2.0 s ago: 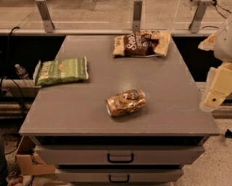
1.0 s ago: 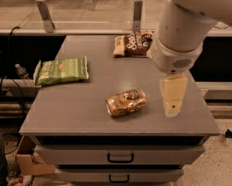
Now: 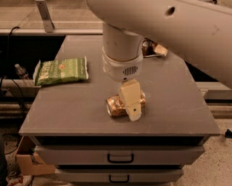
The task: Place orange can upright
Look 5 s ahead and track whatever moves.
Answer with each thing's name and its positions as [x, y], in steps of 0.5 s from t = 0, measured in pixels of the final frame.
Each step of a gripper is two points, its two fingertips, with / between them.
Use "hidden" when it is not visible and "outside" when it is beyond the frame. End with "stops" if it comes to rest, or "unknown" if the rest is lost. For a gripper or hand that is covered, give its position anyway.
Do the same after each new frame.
orange soda can: [126, 102] [126, 102] [126, 102] [126, 102] [125, 102] [125, 100] [125, 92] [128, 83] [127, 78] [124, 76] [125, 75]
robot gripper: [135, 118]/[107, 69] [132, 121]/[105, 74] [129, 125]/[104, 80] [126, 124]/[106, 86] [122, 118]/[114, 97] [121, 115]/[114, 94] [121, 107]/[115, 87] [122, 92]/[115, 73] [119, 83]/[114, 65] [116, 78]/[113, 61] [117, 76]/[115, 60]

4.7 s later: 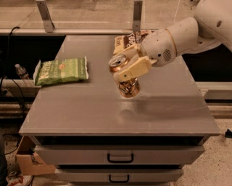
orange soda can: [124, 76] [125, 75] [127, 74] [130, 73] [131, 76] [130, 80] [130, 82] [129, 82] stops
robot gripper: [116, 77]/[114, 60] [117, 75]/[115, 59] [119, 74]/[119, 58] [123, 74]/[123, 57] [124, 77]/[125, 59] [124, 81]/[126, 63] [123, 84]/[126, 66] [122, 83]/[125, 66] [121, 84]/[123, 66] [122, 88]/[124, 64] [129, 93]/[131, 58]

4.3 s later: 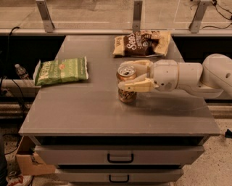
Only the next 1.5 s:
robot gripper: [120, 86]/[122, 66] [127, 91]/[129, 60] [134, 96]/[135, 55] [144, 101]/[146, 52]

